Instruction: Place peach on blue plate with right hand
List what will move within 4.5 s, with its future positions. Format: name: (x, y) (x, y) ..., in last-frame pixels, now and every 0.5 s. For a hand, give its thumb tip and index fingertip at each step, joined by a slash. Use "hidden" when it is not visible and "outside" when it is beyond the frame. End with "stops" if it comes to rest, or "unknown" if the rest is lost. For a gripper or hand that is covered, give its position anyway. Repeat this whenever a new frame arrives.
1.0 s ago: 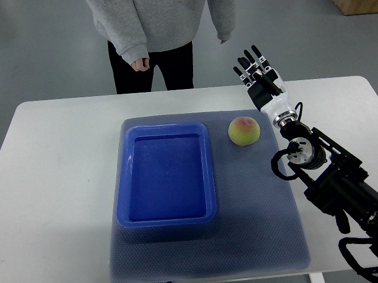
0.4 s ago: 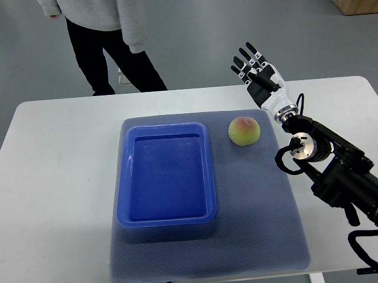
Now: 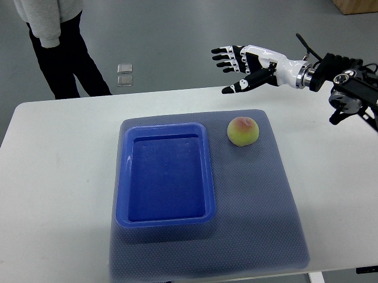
yellow-red peach: (244, 131) (244, 131) (244, 131) (243, 128) (242, 125) (240, 122) (242, 65) (166, 117) (162, 144) (173, 154)
black and white robot hand: (223, 91)/(213, 51) (266, 103)/(236, 76) (255, 125)/(226, 100) (253, 128)/(226, 105) (250, 131)/(227, 109) (248, 133)/(227, 113) (253, 80)/(223, 56) (179, 130)/(148, 109) (173, 156)/(147, 135) (184, 165)/(159, 146)

